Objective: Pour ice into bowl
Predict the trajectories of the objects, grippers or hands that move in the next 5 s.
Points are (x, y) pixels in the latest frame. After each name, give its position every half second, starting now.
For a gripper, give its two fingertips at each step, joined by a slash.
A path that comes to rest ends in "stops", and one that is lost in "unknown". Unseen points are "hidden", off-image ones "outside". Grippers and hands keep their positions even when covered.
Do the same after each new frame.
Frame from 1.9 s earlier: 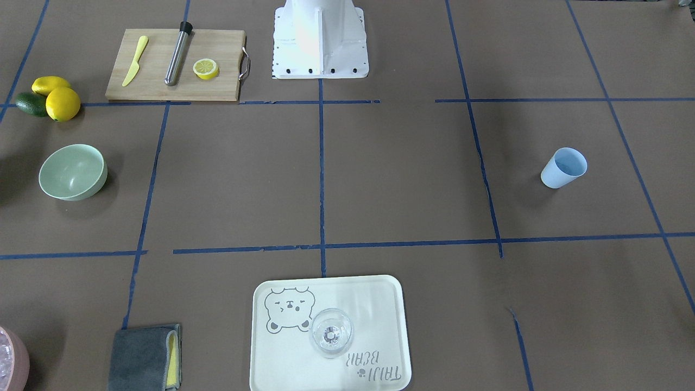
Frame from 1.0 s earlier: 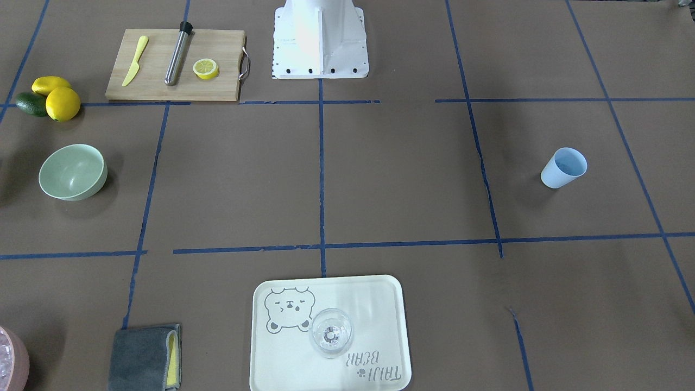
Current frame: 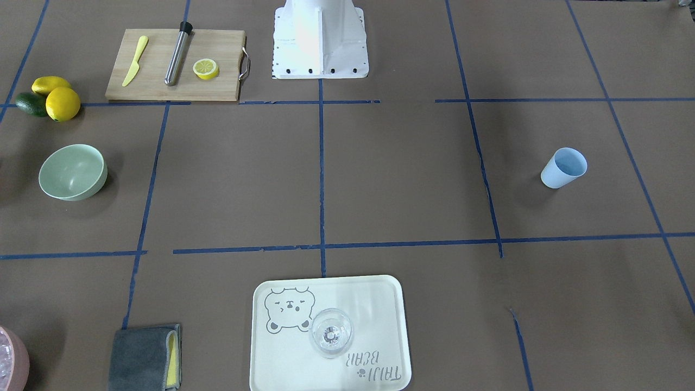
green bowl: (73, 173) (73, 173) (73, 173) (73, 173) (73, 173) (102, 167) (151, 158) (200, 149) (280, 155) (333, 162) (345, 169)
robot's right gripper: outside (12, 151)/outside (59, 159)/(17, 163) (62, 167)/(26, 169) (57, 174)/(34, 177) (54, 174)/(51, 174) (91, 159)/(88, 160) (167, 157)/(165, 157) (257, 150)/(255, 150) (321, 169)/(319, 169) (333, 172)/(331, 172)

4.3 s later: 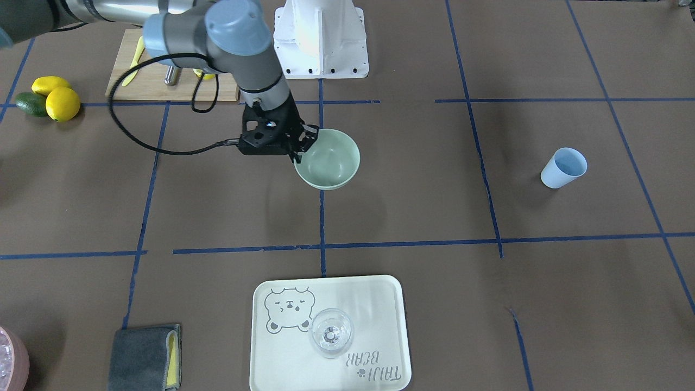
green bowl: (327, 160) (340, 166) (352, 172) (358, 175) stops
robot's left gripper: outside outside outside outside outside outside outside outside outside outside outside/(683, 146)
robot's right gripper: (298, 161)/(296, 161) (331, 171)/(329, 171) (331, 174)/(329, 174) (338, 182)/(316, 180) (303, 200)/(261, 201) (209, 224)/(161, 230) (75, 226)/(19, 241) outside outside outside outside

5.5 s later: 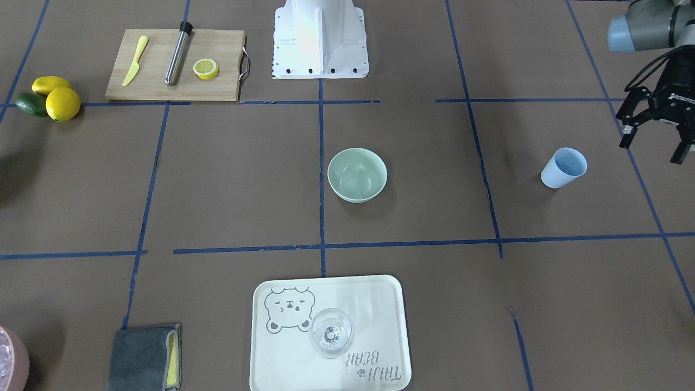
robot's left gripper: (677, 163)/(628, 149) (632, 158)/(590, 151) (612, 157)/(573, 154) (603, 156)/(565, 154) (592, 158)/(556, 156) (583, 162)/(547, 160) (580, 169)/(545, 168) (570, 178)/(534, 177) (575, 179)/(540, 179) (576, 182)/(546, 182) (575, 183)/(547, 182)

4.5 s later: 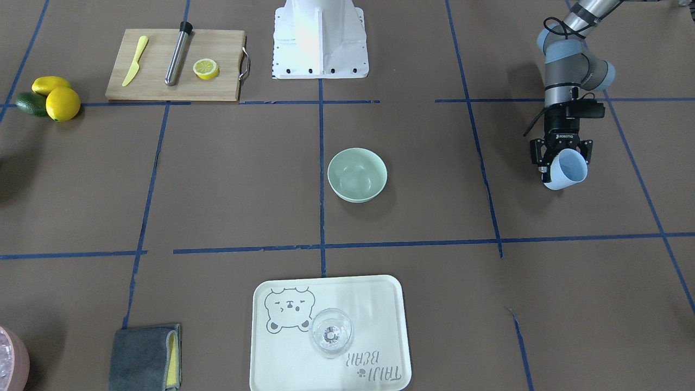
light blue cup: (566, 169) (551, 168) (537, 167) (506, 168) (462, 171) (417, 174) (401, 174) (394, 174) stops
ice cubes: hidden hidden (529, 167) hidden hidden hidden hidden hidden hidden (354, 179) (356, 181)
robot's left gripper: (575, 182)/(546, 182) (575, 183)/(548, 182) (566, 184)/(534, 181) (515, 195)/(484, 190) (468, 200)/(443, 196) (420, 195)/(404, 191) (404, 192)/(394, 190) (396, 188)/(397, 191) (389, 187)/(399, 192) (389, 188)/(404, 193) (389, 187)/(405, 193)

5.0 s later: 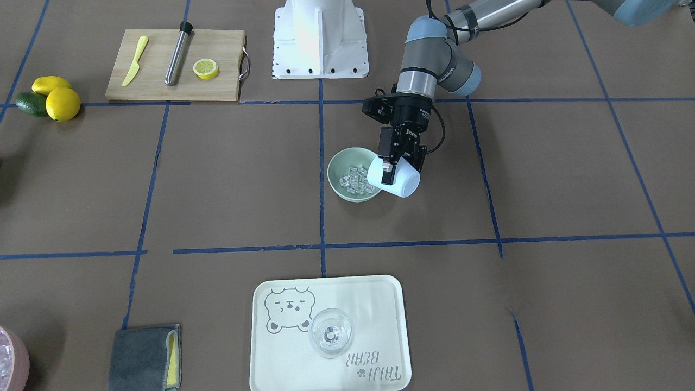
light blue cup: (394, 176) (406, 178) (417, 180) (449, 177) (500, 168) (548, 163) (589, 167) (602, 173) (594, 173) (583, 171) (578, 169)
robot's left gripper: (389, 187)/(405, 193) (392, 185)/(403, 191) (417, 199)/(412, 199) (454, 198)/(429, 192) (514, 190)/(482, 183) (572, 178)/(541, 172) (599, 184)/(571, 180) (613, 188)/(585, 187) (606, 190)/(579, 190) (589, 185)/(564, 185) (584, 183)/(559, 183)

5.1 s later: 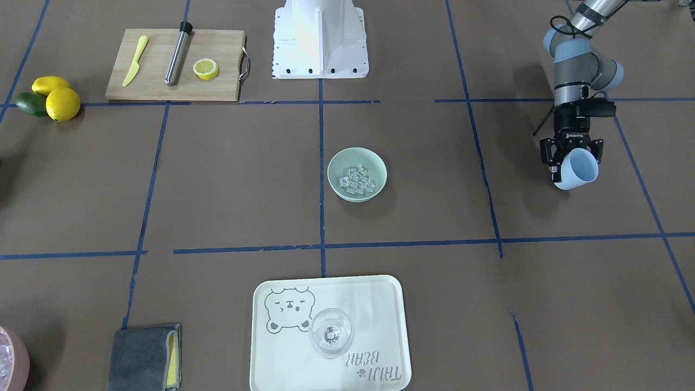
robot's left gripper: (583, 183)/(558, 183) (579, 182)/(554, 181) (582, 178)/(547, 176) (587, 172)/(552, 169) (614, 171)/(574, 165) (648, 184)/(599, 176) outside/(659, 188) outside outside outside outside
robot's right gripper: outside outside outside outside outside outside outside outside outside outside (124, 136)/(79, 151)

